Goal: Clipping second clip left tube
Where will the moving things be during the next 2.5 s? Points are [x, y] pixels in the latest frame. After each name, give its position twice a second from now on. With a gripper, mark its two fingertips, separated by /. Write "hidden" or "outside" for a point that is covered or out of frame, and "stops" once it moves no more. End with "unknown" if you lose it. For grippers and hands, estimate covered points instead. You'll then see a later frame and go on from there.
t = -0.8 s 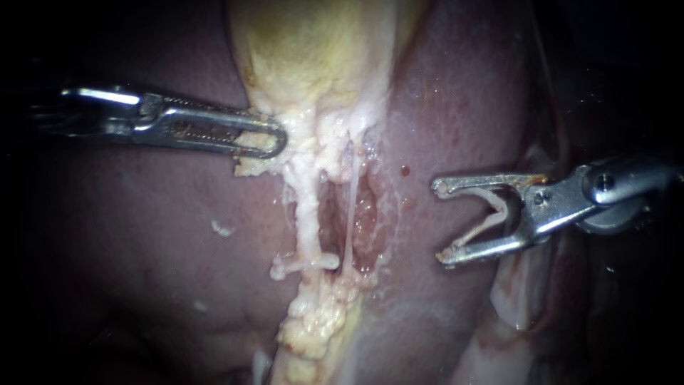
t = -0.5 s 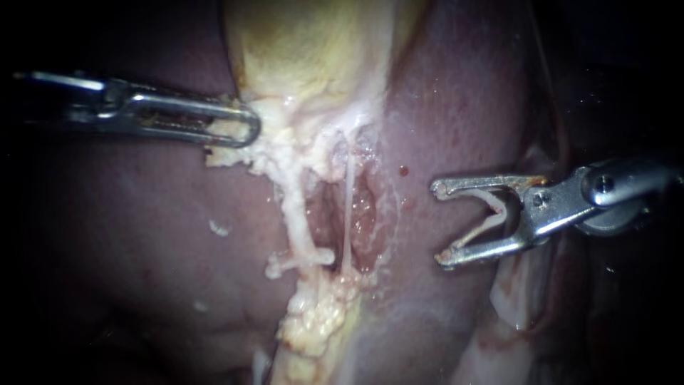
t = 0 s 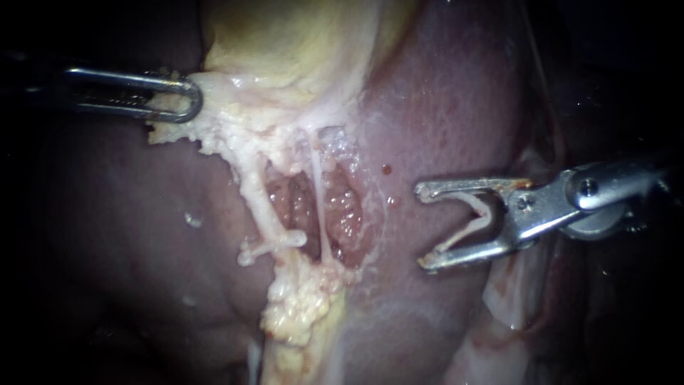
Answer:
white surgical clip: [462, 221] [360, 227] [295, 241] [274, 256] [273, 287] [260, 289]
white surgical clip: [271, 246] [276, 248] [273, 248] [267, 255] [265, 281] [264, 284]
thick white duct: [265, 213] [268, 215] [266, 214] [261, 218] [258, 233] [255, 235]
left gripper: [201, 99]/[198, 106] [208, 104]/[205, 110] [212, 107]/[208, 113] [214, 109]/[211, 115] [214, 113]/[211, 120] [214, 115]/[211, 122]
right gripper: [418, 191]/[421, 264] [322, 202]/[320, 268] [264, 214]/[256, 278] [237, 234]/[239, 292] [228, 267]/[238, 328] [217, 286]/[223, 305]

